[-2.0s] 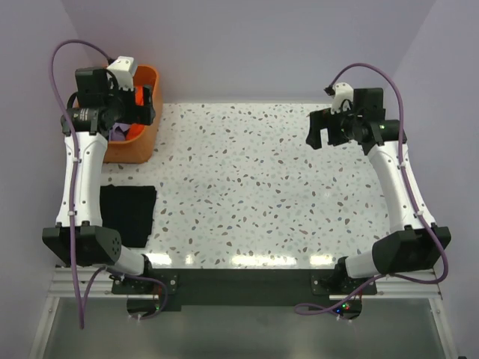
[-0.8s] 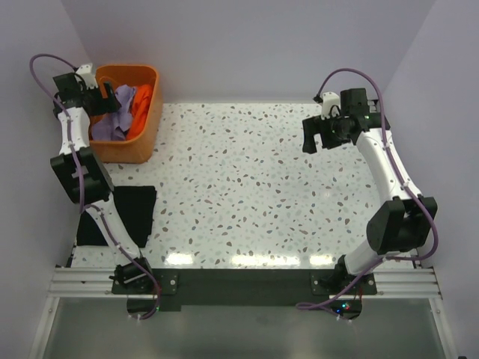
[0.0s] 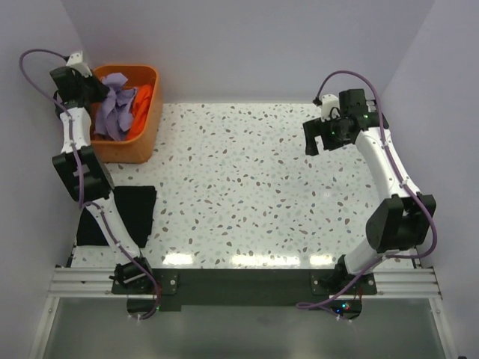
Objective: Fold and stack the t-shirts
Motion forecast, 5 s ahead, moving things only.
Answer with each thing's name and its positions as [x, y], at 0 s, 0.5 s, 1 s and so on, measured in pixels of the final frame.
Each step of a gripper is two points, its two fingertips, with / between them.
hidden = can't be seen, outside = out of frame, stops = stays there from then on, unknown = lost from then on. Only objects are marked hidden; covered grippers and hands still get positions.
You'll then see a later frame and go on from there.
purple t-shirt: [114, 109] [100, 66] [155, 58] [250, 78] [275, 182] [275, 185] [275, 185] [273, 185] [271, 184] [269, 185] [263, 195]
robot's left gripper: [108, 88]/[108, 88] outside outside outside [162, 120]/[183, 122] [202, 163]/[213, 173] [206, 196]/[215, 206] [190, 196]/[192, 198] [190, 179]/[197, 188] [191, 204]/[194, 208] [178, 200]/[184, 213]
robot's right gripper: [307, 152]/[330, 145] [308, 149]/[332, 141] [311, 146]/[335, 138] [316, 148]/[341, 140] [319, 169]/[341, 160] [332, 187]/[351, 181] [337, 193]/[350, 190] [350, 178]/[351, 178] [350, 164]/[350, 164] [346, 173]/[347, 173] [336, 192]/[345, 188]

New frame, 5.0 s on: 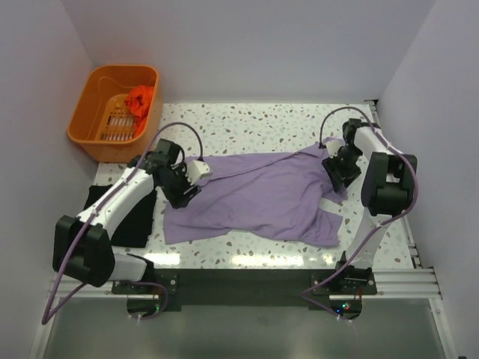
robot's left gripper: [179, 193]/[187, 206] [194, 180]/[198, 189] [200, 179]/[203, 186] [201, 180]/[201, 182] [194, 154]/[194, 154] [189, 141]/[189, 141] [191, 140]/[191, 140] [191, 140]/[191, 140] [192, 141]/[192, 141] [193, 137]/[193, 137] [193, 134]/[193, 134]
robot's right gripper: [336, 191]/[345, 186] [332, 172]/[340, 169] [319, 184]/[327, 182] [303, 196]/[309, 193] [298, 215]/[303, 210] [295, 203]/[301, 197] [337, 153]/[342, 152] [338, 142]/[345, 141] [334, 144]/[341, 143] [335, 144]/[335, 144] [343, 122]/[343, 122]

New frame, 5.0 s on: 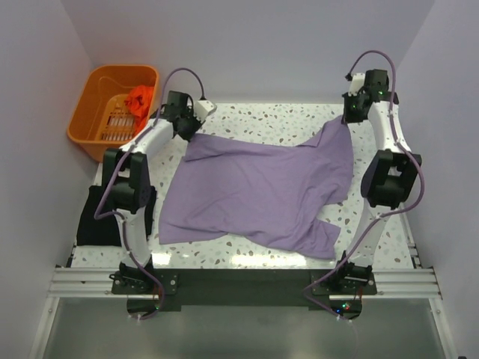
purple t-shirt: [259, 190] [262, 150] [279, 120] [288, 141] [281, 181] [259, 192] [257, 181] [257, 182] [257, 182] [259, 179] [263, 173]
robot's left gripper: [193, 134]/[193, 134] [175, 87]/[175, 87] [143, 65]/[143, 65] [85, 76]/[85, 76] [136, 80]/[136, 80] [182, 125]/[182, 125] [188, 120]/[188, 120] [178, 106]/[189, 113] [177, 132]/[189, 141] [177, 178]/[187, 185] [174, 170]/[185, 176]
robot's right gripper: [343, 122]/[343, 122] [366, 80]/[366, 80] [433, 48]/[433, 48] outside [428, 53]/[428, 53] [340, 114]/[340, 114] [335, 104]/[335, 104] [327, 105]/[341, 99] [332, 151]/[340, 147] [336, 203]/[339, 201] [343, 170]/[350, 165]

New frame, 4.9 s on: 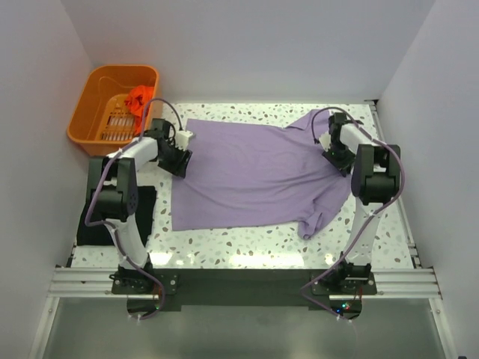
robot's left gripper: [175, 172]/[185, 177] [198, 161]/[207, 171] [302, 194]/[304, 210] [326, 193]/[329, 208] [325, 206]/[327, 215] [320, 207]/[320, 207] [297, 210]/[298, 220] [252, 182]/[255, 192] [195, 185]/[201, 192] [181, 210]/[186, 217] [185, 199]/[190, 207]
robot's right gripper: [345, 175]/[349, 173] [336, 179]/[343, 176] [339, 207]/[346, 208] [333, 209]/[341, 211] [333, 210]/[335, 211] [336, 209]/[336, 209] [350, 193]/[350, 193] [351, 192]/[357, 190] [339, 218]/[341, 216] [341, 233]/[342, 231] [333, 210]/[335, 208]

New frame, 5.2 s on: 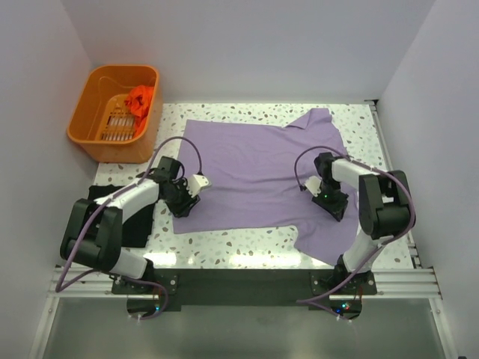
robot's left gripper: [183, 207]/[188, 215] [179, 218]/[182, 228] [193, 146]/[203, 156] [188, 127]/[201, 133] [187, 129]/[200, 134] [185, 127]/[199, 132] [183, 126]/[195, 131] [185, 122]/[193, 127] [188, 120]/[193, 125] [190, 122]/[194, 126] [191, 124]/[193, 127]
robot's right gripper: [338, 220]/[340, 218] [336, 231]/[338, 228] [318, 135]/[325, 134] [316, 116]/[331, 117] [319, 110]/[330, 112] [321, 114]/[327, 115] [321, 118]/[321, 118] stops

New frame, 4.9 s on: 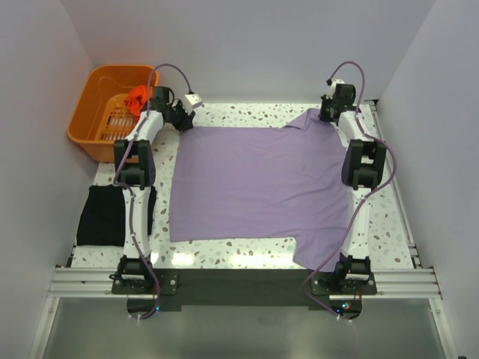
purple t-shirt: [269, 187] [269, 187] [269, 186] [269, 186] [269, 187] [269, 192] [269, 197] [269, 200] stops
robot's left gripper: [190, 123]/[193, 127] [193, 125]/[193, 125] [193, 121]/[193, 121] [189, 123]/[189, 123] [182, 131]/[182, 131] [180, 139]/[180, 139] [180, 147]/[180, 147] [179, 157]/[179, 157] [181, 161]/[181, 161] [182, 168]/[182, 168] [183, 171]/[183, 174]
robot's right gripper: [320, 117]/[320, 117] [319, 114]/[320, 114] [323, 100]/[324, 100] [326, 105]/[326, 105] [332, 109]/[332, 109] [334, 120]/[335, 120] [333, 140]/[334, 140] [330, 165]/[330, 165] [333, 162]/[333, 162] [334, 157]/[335, 157] [334, 165]/[334, 165]

